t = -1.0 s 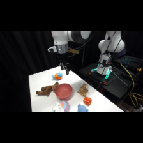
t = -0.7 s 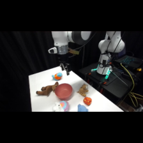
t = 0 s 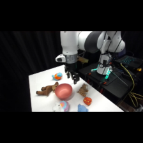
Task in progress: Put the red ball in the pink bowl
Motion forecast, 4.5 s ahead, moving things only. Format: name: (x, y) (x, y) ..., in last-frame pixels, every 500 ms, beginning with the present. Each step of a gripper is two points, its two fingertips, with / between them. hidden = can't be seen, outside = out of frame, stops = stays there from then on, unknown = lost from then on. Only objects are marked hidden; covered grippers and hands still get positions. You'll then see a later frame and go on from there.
red spotted plush ball: (88, 101) (88, 101) (88, 101) (88, 101) (88, 101) (87, 101) (85, 101) (72, 89) (65, 86) (65, 88)
gripper: (69, 78)/(75, 84) (75, 85)/(82, 92) (81, 90)/(89, 97) (86, 94)/(94, 101) (86, 98)/(95, 105) (88, 101)/(90, 103) (86, 100)/(87, 101) (71, 87)/(71, 88) (65, 87)/(66, 87) (66, 87)/(67, 89)

